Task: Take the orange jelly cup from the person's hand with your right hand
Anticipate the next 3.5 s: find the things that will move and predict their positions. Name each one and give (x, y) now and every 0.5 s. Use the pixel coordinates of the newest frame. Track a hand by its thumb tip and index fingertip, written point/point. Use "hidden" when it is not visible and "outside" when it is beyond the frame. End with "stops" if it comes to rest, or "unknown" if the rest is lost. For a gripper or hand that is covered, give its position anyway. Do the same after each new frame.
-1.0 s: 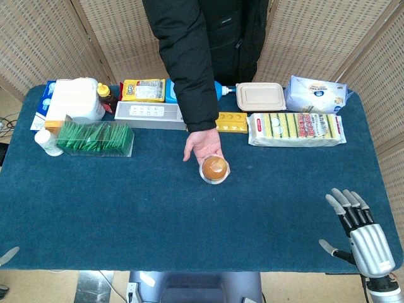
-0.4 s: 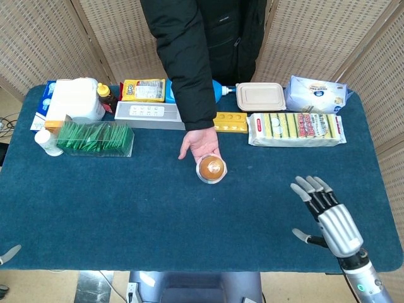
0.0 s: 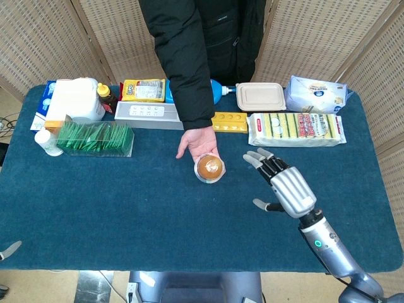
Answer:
orange jelly cup: (210, 168) (210, 167) (210, 167) (211, 165) (222, 167) (230, 182) (221, 196) (217, 194)
right robot hand: (254, 200)/(244, 156) (222, 186)/(210, 150) (211, 182)/(201, 151) (210, 177)/(205, 152) (222, 179)/(217, 154) (231, 194)/(225, 171) (224, 207)/(211, 182) (223, 205)/(203, 177)
left robot hand: (21, 242)/(0, 202) (18, 239)/(0, 200) stops
person's hand: (177, 158)/(202, 175) (176, 157)/(202, 174) (176, 156)/(203, 174) (178, 156)/(204, 173) (179, 155)/(206, 172) (173, 152)/(201, 173) (165, 151)/(193, 172) (163, 150)/(192, 172)

